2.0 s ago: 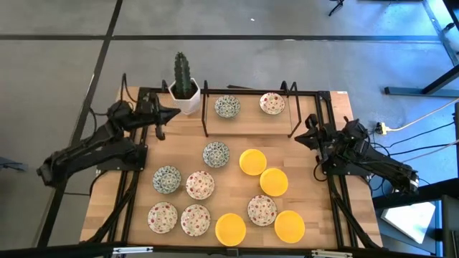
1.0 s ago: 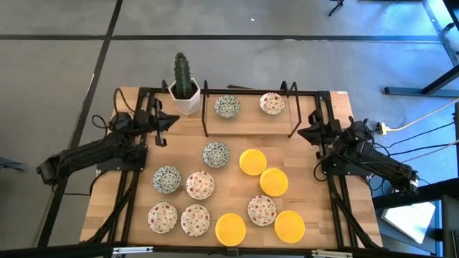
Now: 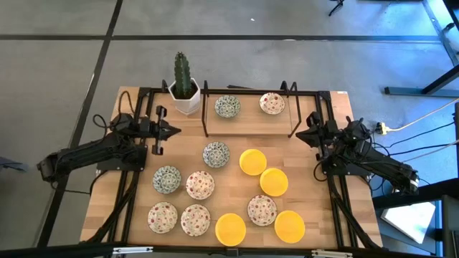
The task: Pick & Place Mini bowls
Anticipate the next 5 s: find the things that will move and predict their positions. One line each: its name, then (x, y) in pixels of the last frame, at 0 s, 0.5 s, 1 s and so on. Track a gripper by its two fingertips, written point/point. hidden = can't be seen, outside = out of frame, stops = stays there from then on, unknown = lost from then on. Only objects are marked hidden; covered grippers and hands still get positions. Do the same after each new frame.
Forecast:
robot's left gripper: (181, 131)/(181, 131) (185, 128)/(185, 128) (185, 141)/(185, 141) (181, 137)/(181, 137) (176, 134)/(176, 134) (172, 131)/(172, 131) (175, 123)/(175, 123) stops
robot's right gripper: (294, 137)/(294, 135) (294, 142)/(293, 141) (293, 139)/(293, 138) (292, 141)/(291, 140) (297, 132)/(297, 130) (297, 136)/(296, 134) (290, 146)/(290, 146) (282, 144)/(282, 143) (254, 151)/(253, 149) (247, 157)/(247, 149) (250, 155)/(251, 147)

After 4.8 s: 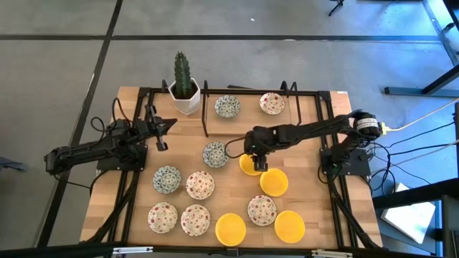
yellow mini bowl: (252, 162) (252, 162) (252, 162) (250, 163) (247, 164) (256, 161) (266, 157) (263, 150) (257, 136) (251, 122) (251, 122)
robot's right gripper: (250, 157)/(250, 148) (254, 156)/(255, 148) (255, 157)/(256, 150) (252, 153)/(252, 153) (247, 152)/(247, 152) (250, 147)/(250, 147) (275, 143)/(275, 143) (269, 130)/(269, 130) (259, 110)/(259, 110) (255, 109)/(255, 109) (255, 110)/(255, 110)

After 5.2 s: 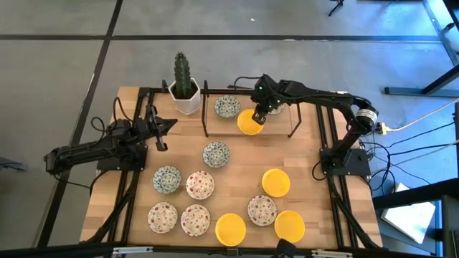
robot's right gripper: (255, 109)/(255, 109) (255, 110)/(256, 107) (238, 110)/(238, 107) (264, 128)/(264, 128) (290, 140)/(290, 140) (297, 155)/(297, 154) (293, 152)/(293, 152) stops

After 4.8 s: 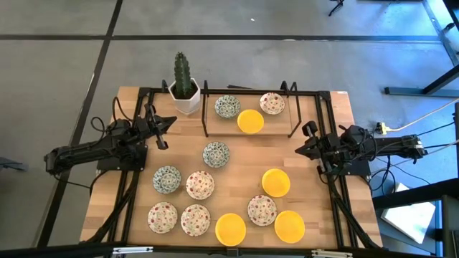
robot's right gripper: (293, 152)/(292, 151) (293, 152)/(293, 151) (293, 152)/(293, 151) (293, 152)/(293, 151) (289, 153)/(289, 152) (288, 153)/(288, 152) (286, 154)/(285, 153) (285, 154)/(285, 153) (281, 153)/(281, 152) (272, 155)/(272, 154) (265, 163)/(265, 162)

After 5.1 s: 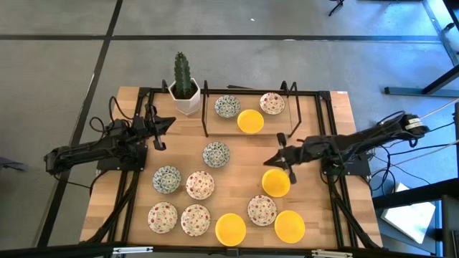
green bowl with floral interior: (262, 211) (262, 211) (262, 211) (262, 211) (261, 210) (261, 209) (260, 211) (265, 196) (291, 167) (296, 163) (290, 161)
robot's left gripper: (176, 118)/(176, 118) (177, 117)/(177, 118) (179, 118)/(179, 119) (179, 119)/(179, 119) (178, 119)/(178, 119) (178, 119)/(178, 119) (178, 119)/(178, 119) (178, 119)/(178, 119) (178, 118)/(178, 118) (172, 108)/(172, 108) (177, 113)/(177, 114)
robot's right gripper: (263, 164)/(263, 164) (261, 172)/(260, 171) (256, 187)/(255, 186) (256, 199)/(254, 189) (257, 205)/(253, 193) (256, 203)/(254, 196) (253, 198)/(253, 197) (251, 182)/(250, 181) (291, 146)/(291, 145) (295, 150)/(295, 149) (286, 147)/(286, 146)

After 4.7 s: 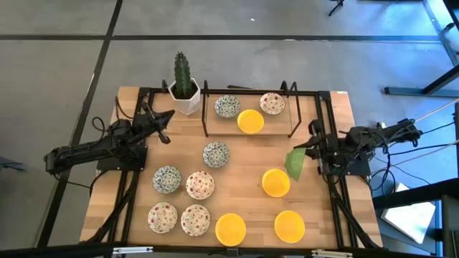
green bowl with floral interior: (295, 164) (287, 160) (279, 155) (271, 150) (268, 134) (264, 107) (263, 85) (269, 89) (268, 95) stops
robot's right gripper: (291, 152)/(291, 151) (287, 143)/(287, 142) (284, 134)/(284, 133) (273, 136)/(274, 135) (272, 127)/(273, 126) (270, 89)/(270, 88) (267, 69)/(268, 68) (271, 83)/(272, 82) (270, 87)/(270, 86) (272, 85)/(273, 84) (275, 88)/(276, 87)

